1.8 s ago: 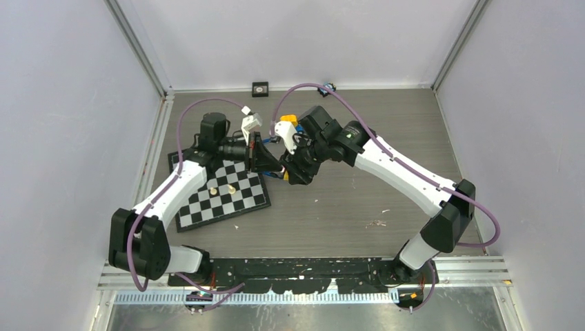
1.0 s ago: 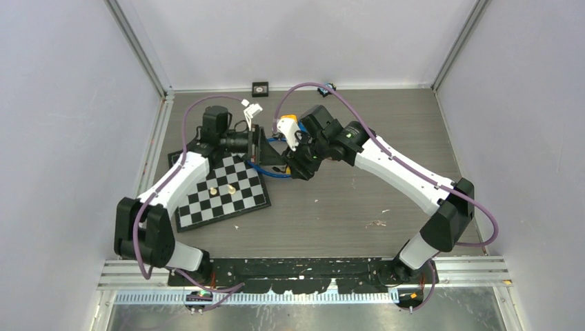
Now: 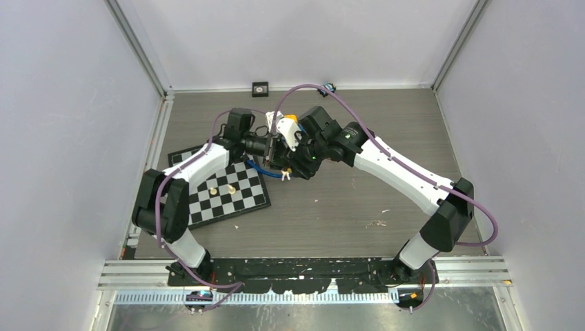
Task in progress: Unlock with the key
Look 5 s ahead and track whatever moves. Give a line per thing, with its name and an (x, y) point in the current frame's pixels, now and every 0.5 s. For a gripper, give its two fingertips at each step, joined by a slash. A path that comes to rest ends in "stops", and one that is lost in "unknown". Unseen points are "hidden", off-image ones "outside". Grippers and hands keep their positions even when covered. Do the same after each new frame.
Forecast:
yellow padlock: (288, 170) (288, 170) (292, 170) (293, 170) (294, 167) (296, 168) (297, 182) (296, 185) (296, 185) (298, 181) (306, 175)
robot's left gripper: (297, 170)/(299, 167) (297, 170)/(298, 168) (296, 168)/(298, 167) (295, 167)/(297, 167) (294, 164)/(296, 163) (293, 170)/(295, 170) (293, 183)/(294, 185) (293, 185)/(294, 188) (292, 185)/(293, 188) (292, 182)/(294, 185) (301, 176)/(304, 177)
robot's right gripper: (295, 173)/(301, 161) (295, 176)/(303, 159) (303, 175)/(314, 154) (306, 176)/(314, 160) (307, 165)/(317, 151) (322, 174)/(332, 158) (310, 176)/(318, 165) (303, 184)/(310, 175) (301, 189)/(306, 182) (306, 181)/(307, 180) (320, 171)/(321, 169)

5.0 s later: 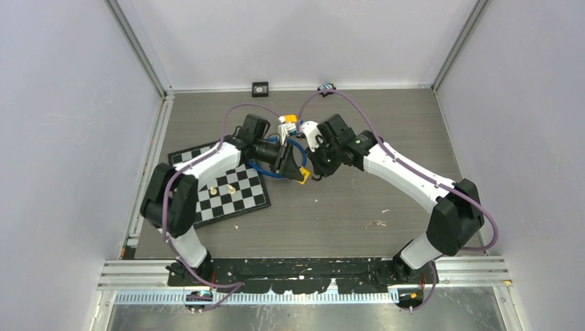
yellow padlock: (305, 176) (319, 175) (327, 175) (334, 176) (341, 176) stops
robot's left gripper: (300, 176)/(302, 178) (315, 176)/(318, 176) (327, 182)/(330, 182) (323, 177)/(330, 178) (304, 167)/(317, 170) (291, 151)/(306, 157) (254, 134)/(273, 145) (242, 134)/(262, 150) (242, 136)/(262, 152) (242, 138)/(261, 154) (235, 136)/(256, 150)
robot's right gripper: (318, 171)/(320, 169) (335, 172)/(336, 171) (346, 179)/(347, 178) (354, 177)/(356, 176) (355, 178)/(357, 177) (354, 174)/(360, 170) (348, 158)/(363, 148) (329, 154)/(343, 143) (325, 163)/(335, 150) (329, 161)/(332, 157) (319, 160)/(322, 154)

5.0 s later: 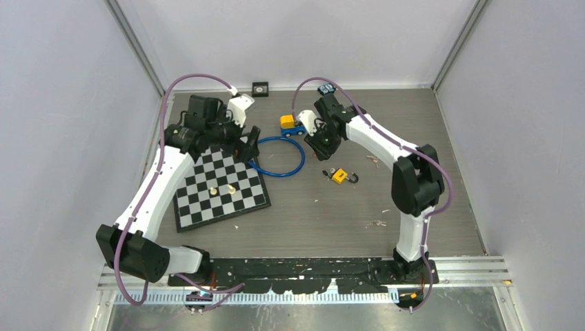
small silver keys: (376, 223) (376, 223) (376, 223) (376, 223) (376, 223) (376, 223) (376, 223) (376, 223) hidden hidden (315, 168)
robot's left gripper: (237, 136)/(258, 152) (210, 130)/(235, 136) (213, 129)/(238, 135) (213, 131)/(238, 138) (221, 133)/(243, 142) (231, 146)/(249, 156) (233, 148)/(250, 157) (234, 148)/(251, 157) (234, 148)/(251, 158) (259, 156)/(269, 166) (306, 163)/(308, 179)
robot's right gripper: (321, 159)/(324, 153) (311, 211)/(313, 203) (316, 219)/(318, 211) (319, 221)/(323, 204) (367, 216)/(375, 199) (377, 225)/(380, 210) (374, 223)/(376, 210) (375, 223)/(376, 215) (374, 223)/(374, 223) (349, 195)/(349, 195) (320, 168)/(320, 168)

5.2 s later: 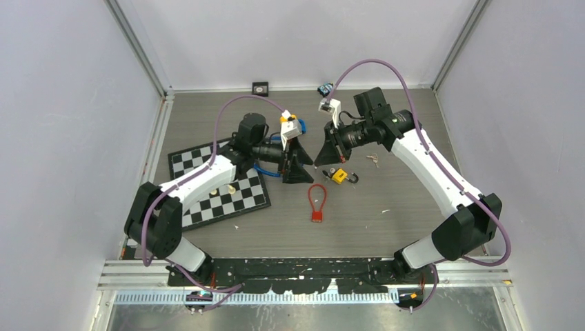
small silver keys: (315, 168) (315, 167) (314, 167) (314, 168) (314, 169) (314, 174) (314, 178) stops
robot's left gripper: (313, 163)/(314, 180) (317, 167)/(317, 173) (314, 174)/(314, 177) (315, 170)/(314, 174) (315, 172)/(315, 173) (313, 176)/(313, 176) (311, 178)/(311, 179) stops
robot's right gripper: (315, 163)/(315, 163) (313, 163)/(313, 163) (314, 163)/(314, 163) (314, 164)/(314, 164) (314, 164)/(314, 164) (317, 167)/(320, 164) (317, 172)/(322, 167) (316, 183)/(320, 175) (315, 183)/(317, 175) stops

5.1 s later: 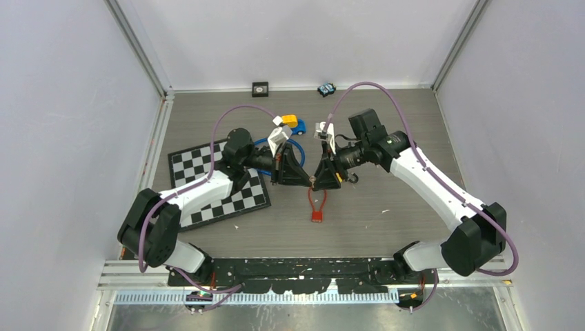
small silver keys: (312, 180) (313, 184) (312, 185) hidden hidden hidden hidden hidden (309, 162) stops
robot's left gripper: (312, 182)/(312, 183) (312, 184)/(311, 184) (310, 184)/(310, 185) (309, 185)/(309, 185) (306, 187)/(306, 187) (304, 189)/(304, 190) (304, 190)/(304, 190) (304, 190)/(304, 190) (306, 166)/(307, 174) (308, 159)/(309, 164) (303, 157)/(304, 161)
robot's right gripper: (312, 188)/(313, 179) (311, 182)/(311, 182) (318, 183)/(319, 182) (317, 187)/(319, 173) (308, 181)/(310, 172) (304, 182)/(306, 176) (304, 186)/(305, 181) (303, 184)/(303, 184) (308, 163)/(308, 163) (309, 155)/(309, 155) (312, 152)/(312, 152)

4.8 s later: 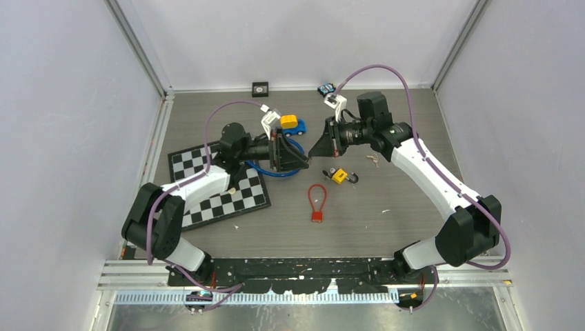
robot's left gripper: (307, 158)/(308, 163) (303, 156)/(304, 160) (307, 156)/(308, 158) (308, 156)/(308, 157) (309, 157)/(309, 157) (306, 162)/(306, 162) (301, 184)/(301, 184) (300, 189)/(300, 189) stops
robot's right gripper: (310, 153)/(310, 153) (311, 149)/(311, 149) (311, 148)/(311, 148) (310, 149)/(310, 149) (310, 150)/(310, 150) (312, 156)/(316, 154) (314, 168)/(317, 161) (305, 183)/(307, 175) (303, 186)/(304, 181) stops

